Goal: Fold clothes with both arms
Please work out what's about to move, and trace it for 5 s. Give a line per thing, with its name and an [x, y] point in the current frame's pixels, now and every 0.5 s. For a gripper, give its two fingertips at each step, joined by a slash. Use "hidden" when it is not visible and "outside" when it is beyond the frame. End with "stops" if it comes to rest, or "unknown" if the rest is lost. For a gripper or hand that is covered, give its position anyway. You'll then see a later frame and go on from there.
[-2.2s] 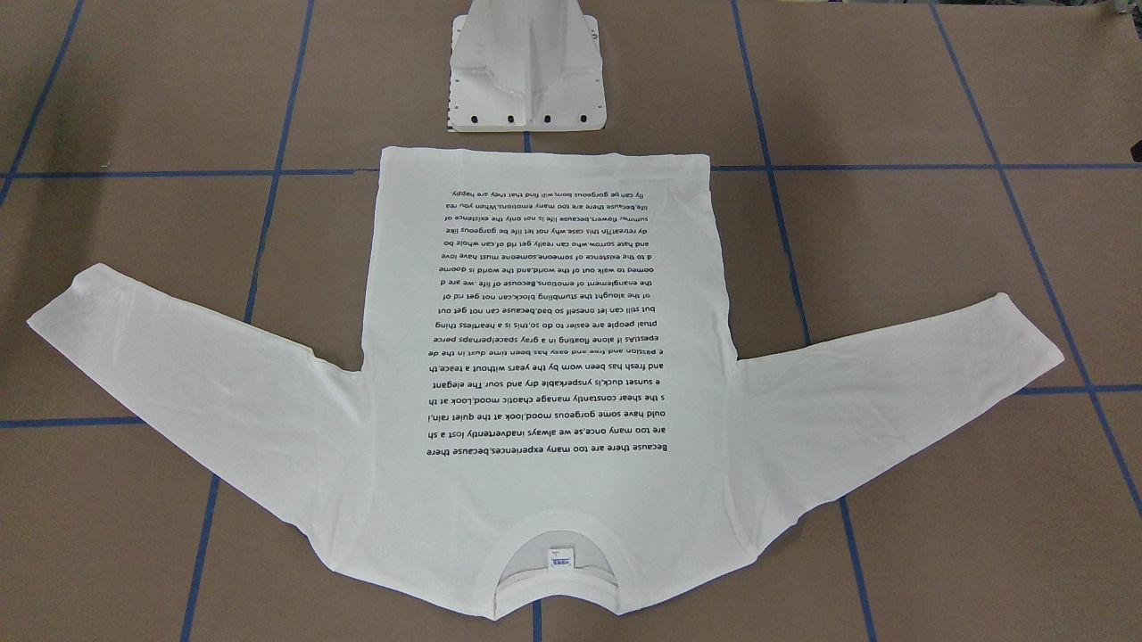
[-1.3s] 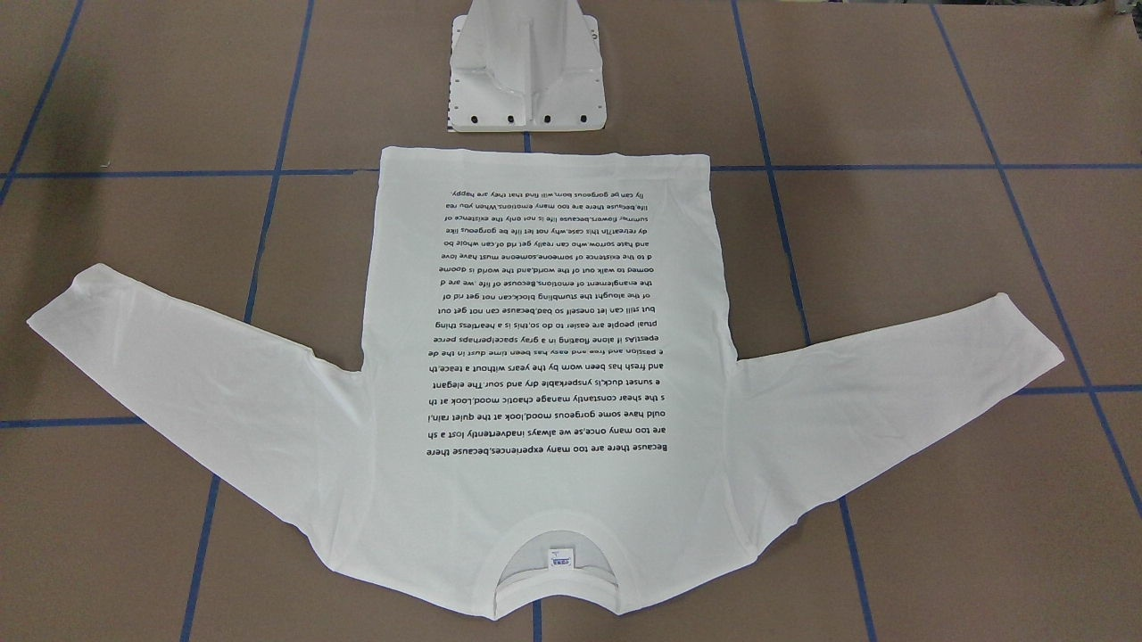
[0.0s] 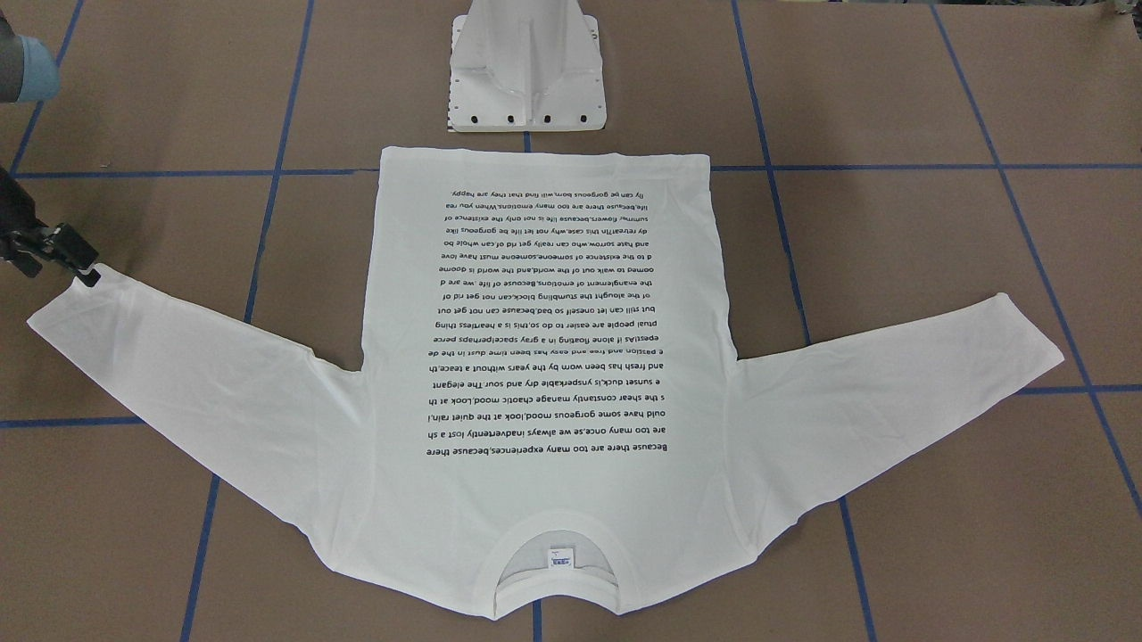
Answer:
white long-sleeve shirt with black text: [548, 383] [548, 383] [548, 383] [548, 383] [555, 385] [573, 388] [585, 388] [595, 386] [603, 385] stops
robot's right gripper: [92, 283]/[37, 274] [103, 288]/[55, 280] [106, 293]/[78, 288] [93, 289]/[91, 289] [125, 298]/[123, 297] [236, 362]/[234, 362] [376, 432]/[374, 432] [522, 450]/[519, 450] [621, 410]/[618, 410] [654, 371]/[651, 371] [674, 337]/[671, 337]

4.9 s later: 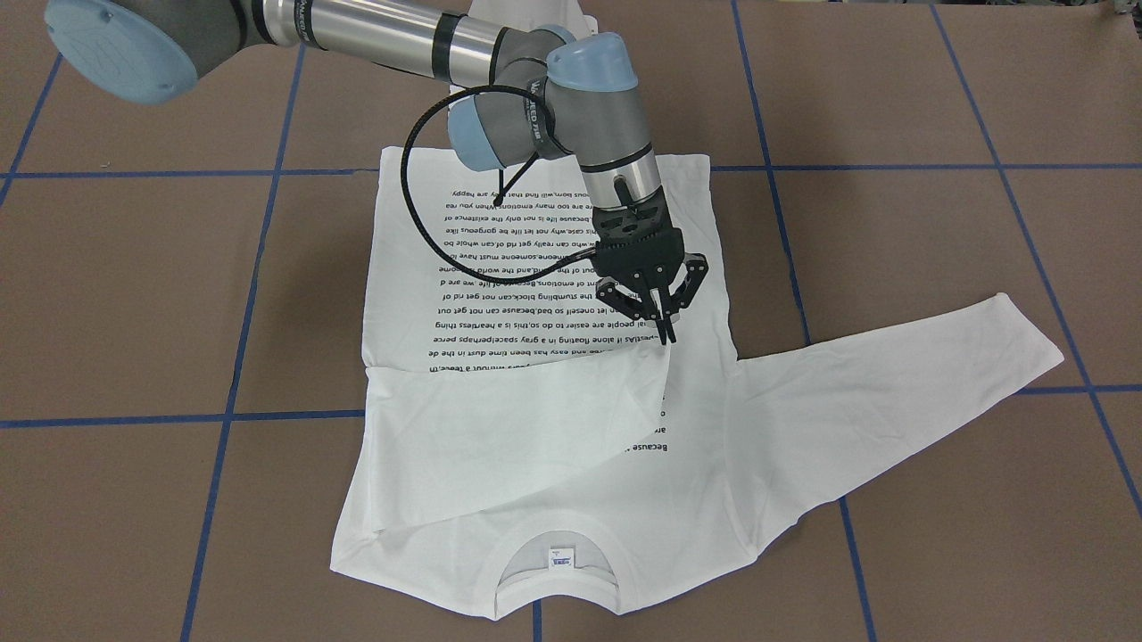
robot's left gripper: outside outside outside outside outside outside outside [1041, 300]/[956, 272] [852, 339]/[774, 322] [742, 384]/[671, 384] [713, 390]/[646, 397]
robot's right gripper: [670, 343]/[668, 343] [681, 322]/[678, 323] [691, 312]/[658, 320] [687, 317]/[616, 326] [594, 398]/[514, 402] [420, 478]/[331, 485] [216, 506]/[121, 521] [80, 496]/outside [43, 481]/outside stops

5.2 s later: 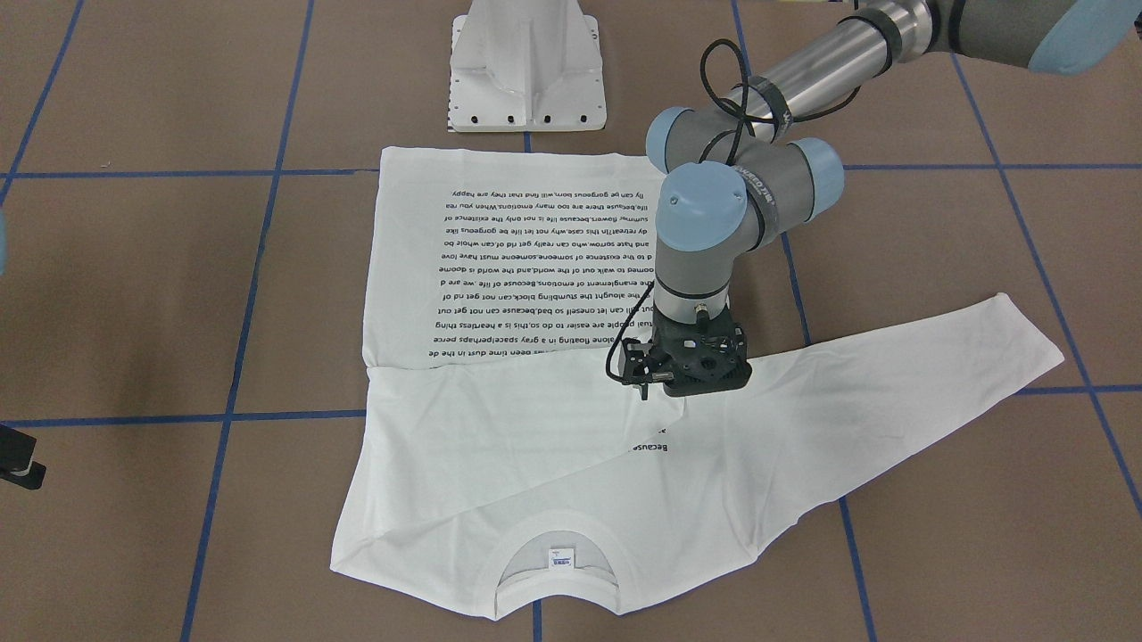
robot's left gripper: [713, 387]/[648, 396] [712, 379]/[649, 390] [712, 378]/[650, 389] [726, 380]/[664, 391] [771, 397]/[705, 406] [840, 427]/[767, 427] [916, 438]/[835, 420] [1092, 427]/[1004, 385] outside/[1075, 335] [1130, 332]/[1062, 311] [1044, 314]/[992, 298]
robot's right gripper: [38, 480]/outside [39, 479]/outside [40, 480]/outside [43, 480]/outside [44, 481]/outside [41, 481]/outside outside outside outside outside outside

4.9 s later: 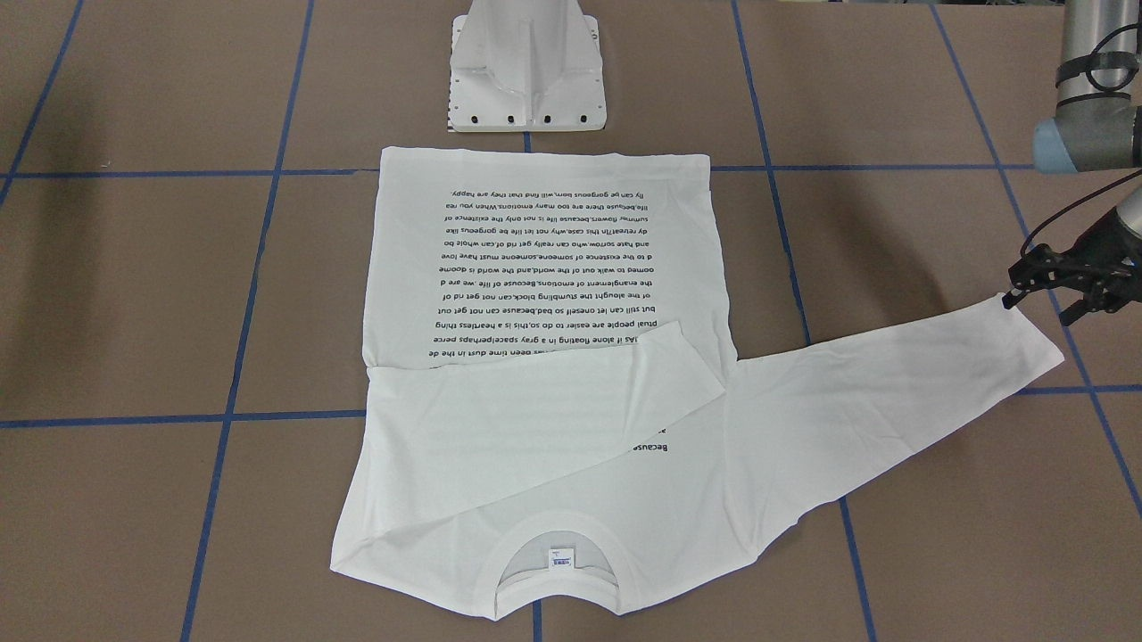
white long-sleeve shirt with black text: [607, 385] [607, 385] [607, 385] [607, 385] [607, 385] [607, 385] [605, 386] [598, 387] [587, 388] [577, 387] [566, 385]
robot's left gripper: [1062, 321]/[1007, 305] [1026, 302]/[976, 287] [1018, 307]/[974, 294] [1020, 310]/[978, 299] [1018, 310]/[983, 301] [1009, 309]/[991, 304] [990, 311]/[988, 311] [964, 347]/[962, 346] [904, 388]/[902, 387] [806, 393]/[803, 392] [670, 352]/[668, 351]

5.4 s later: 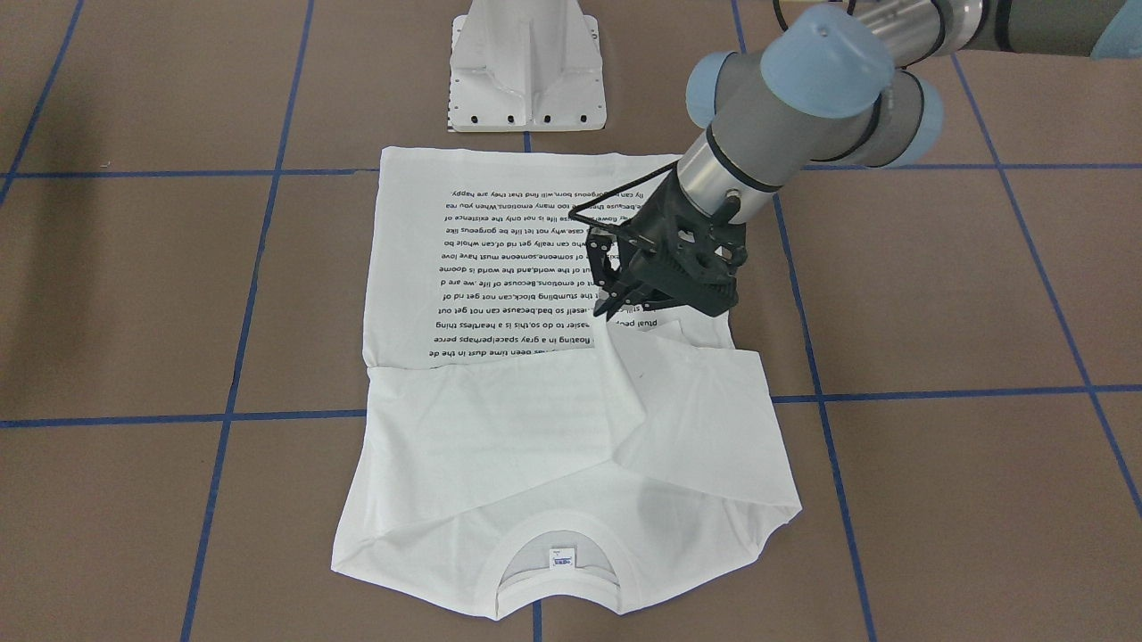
robot's left gripper: [573, 303]/[570, 302] [529, 285]/[527, 283] [492, 286]/[490, 285] [492, 292]/[454, 264] [524, 317]/[470, 281] [585, 360]/[526, 322] [675, 384]/[613, 339] [731, 395]/[670, 345] [765, 400]/[704, 349] [772, 401]/[712, 350] [779, 403]/[717, 352]
robot's right gripper: outside outside outside outside outside outside [99, 310]/[13, 309] [267, 335]/[188, 331] [381, 353]/[309, 349] [460, 369]/[391, 362] [494, 364]/[428, 357]

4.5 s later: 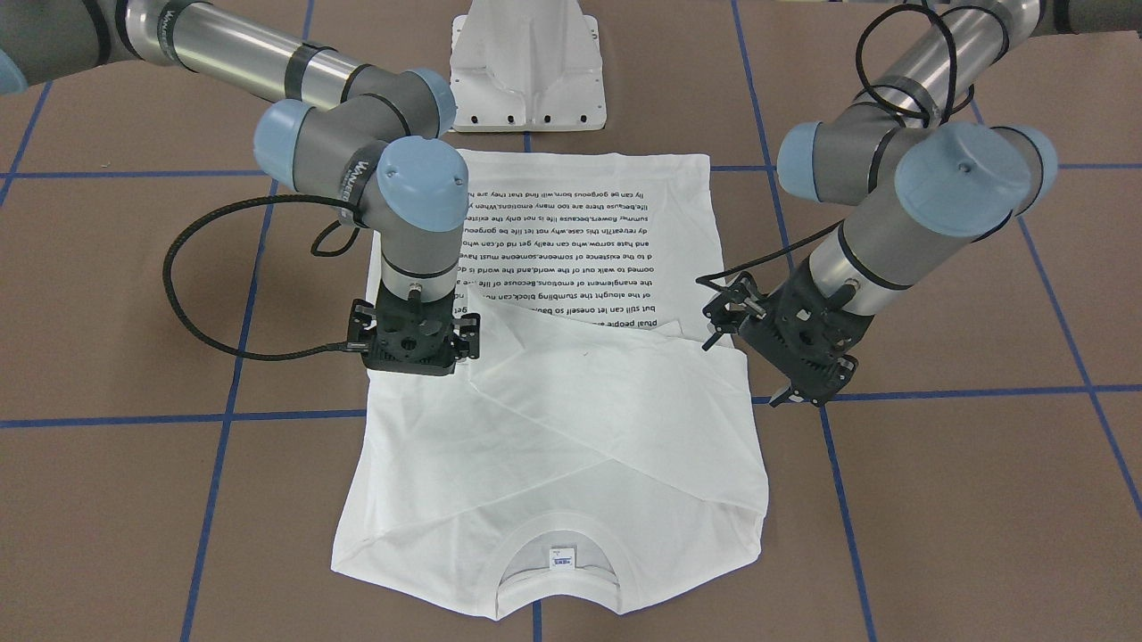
robot's left gripper: [772, 401]/[711, 350] [778, 403]/[716, 352] [782, 405]/[720, 354] [783, 405]/[720, 354] [783, 405]/[720, 354] [783, 405]/[720, 354] [782, 404]/[720, 353] [781, 404]/[718, 353] [780, 399]/[718, 347] [769, 334]/[705, 293] [751, 247]/[690, 215]
robot's right gripper: [457, 369]/[388, 362] [491, 365]/[425, 357] [514, 357]/[452, 350] [524, 351]/[462, 344] [523, 352]/[462, 345] [513, 352]/[453, 345] [477, 345]/[416, 336] [397, 334]/[333, 326] [341, 310]/[268, 306] [314, 240]/[235, 235] [332, 206]/[260, 203]

